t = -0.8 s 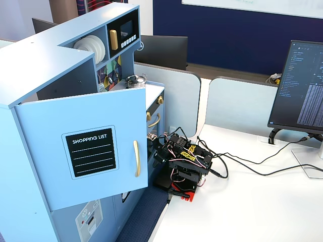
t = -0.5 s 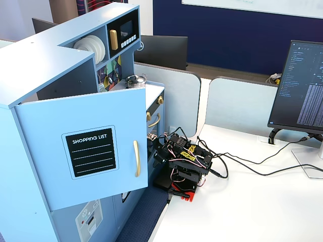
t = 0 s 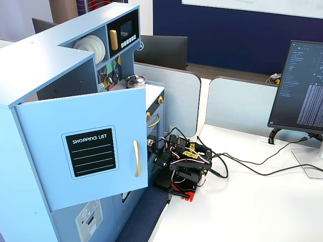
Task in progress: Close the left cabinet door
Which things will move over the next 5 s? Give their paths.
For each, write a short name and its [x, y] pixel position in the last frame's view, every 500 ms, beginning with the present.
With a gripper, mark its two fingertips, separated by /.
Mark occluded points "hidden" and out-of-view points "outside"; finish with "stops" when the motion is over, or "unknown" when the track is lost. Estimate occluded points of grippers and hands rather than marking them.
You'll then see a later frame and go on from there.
blue cabinet door with shopping list: [87, 146] [87, 146] [87, 146] [86, 145] [82, 141] [79, 137] [69, 132] [64, 130] stops
black robot gripper: [148, 170]/[150, 173] [149, 181]/[153, 184] [149, 193]/[155, 196] [146, 200]/[153, 203] [131, 187]/[137, 191] [116, 175]/[121, 180] [100, 156]/[103, 161] [94, 148]/[96, 154] [110, 156]/[112, 161] [128, 162]/[130, 166] [140, 164]/[142, 168]

